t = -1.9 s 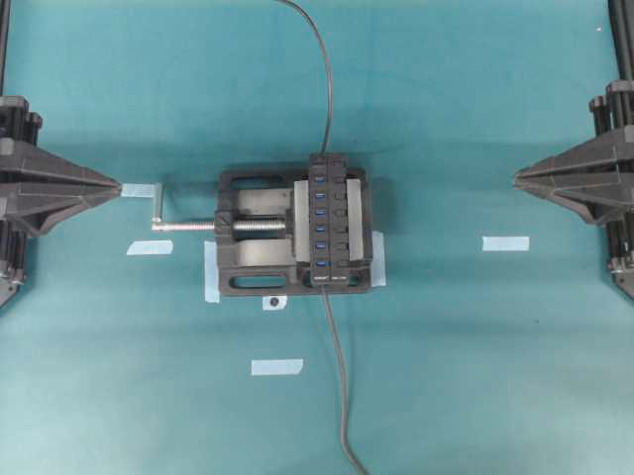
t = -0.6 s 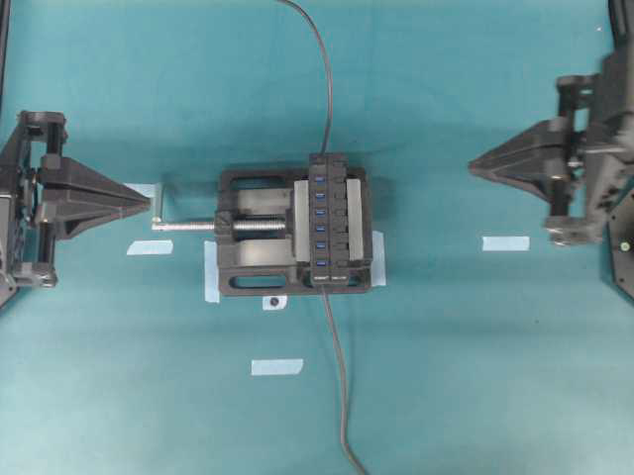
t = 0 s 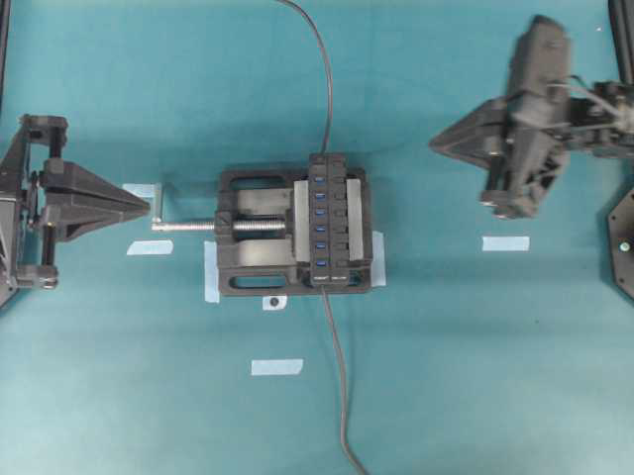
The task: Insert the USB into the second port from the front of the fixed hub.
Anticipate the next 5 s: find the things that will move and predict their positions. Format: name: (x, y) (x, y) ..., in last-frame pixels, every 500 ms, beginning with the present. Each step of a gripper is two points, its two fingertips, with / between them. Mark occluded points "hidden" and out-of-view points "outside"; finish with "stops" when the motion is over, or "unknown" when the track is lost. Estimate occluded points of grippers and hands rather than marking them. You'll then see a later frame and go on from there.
right gripper: (429, 142)/(429, 147) (388, 140)/(388, 144) (352, 146)/(352, 151) (343, 149)/(343, 154) (334, 150)/(334, 158) (327, 150)/(327, 173) (319, 152)/(320, 178) (313, 159)/(314, 171) (310, 159)/(310, 166) (309, 155)/(309, 162) (308, 155)/(308, 162)

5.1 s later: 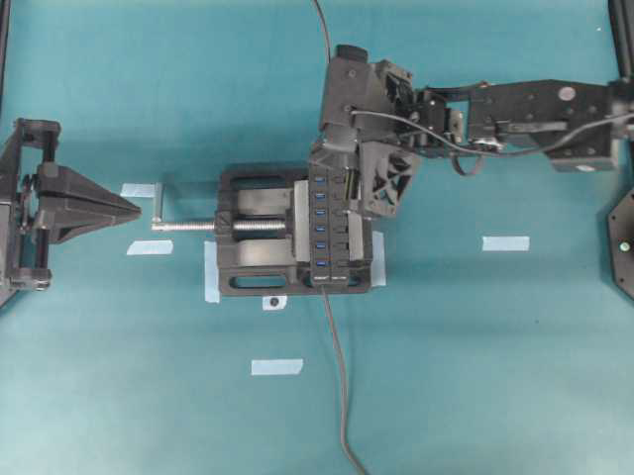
black USB plug with cable: (318, 154) (317, 160) (317, 180) (317, 209) (315, 224) (316, 230) (316, 234) (317, 237) stops
right gripper: (308, 155)/(308, 162) (308, 160)/(308, 167) (308, 181)/(308, 188) (309, 210)/(309, 217) (307, 224)/(307, 231) (307, 230)/(307, 237) (308, 233)/(308, 240) (309, 236)/(309, 243) stops

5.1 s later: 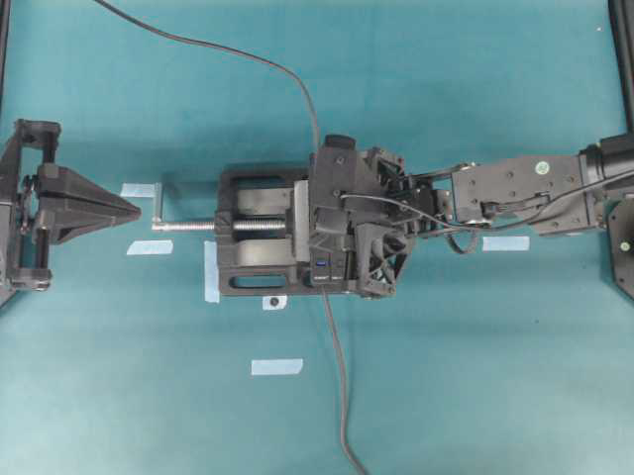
right gripper: (308, 239)/(308, 246) (307, 240)/(307, 247) (305, 240)/(305, 247) (308, 241)/(308, 248) (310, 241)/(310, 248) (311, 241)/(311, 248) (310, 241)/(310, 248) (310, 239)/(310, 250) (312, 222)/(309, 261) (312, 217)/(310, 265) (323, 212)/(320, 261)

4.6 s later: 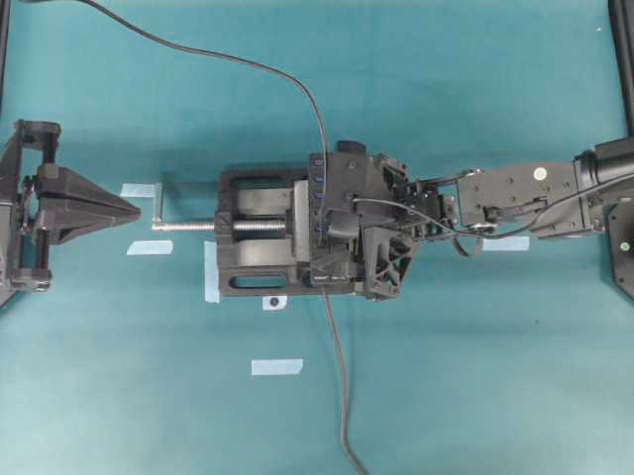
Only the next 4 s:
right gripper: (312, 217)/(310, 265) (327, 211)/(324, 259) (347, 206)/(341, 254) (354, 205)/(350, 254) stops

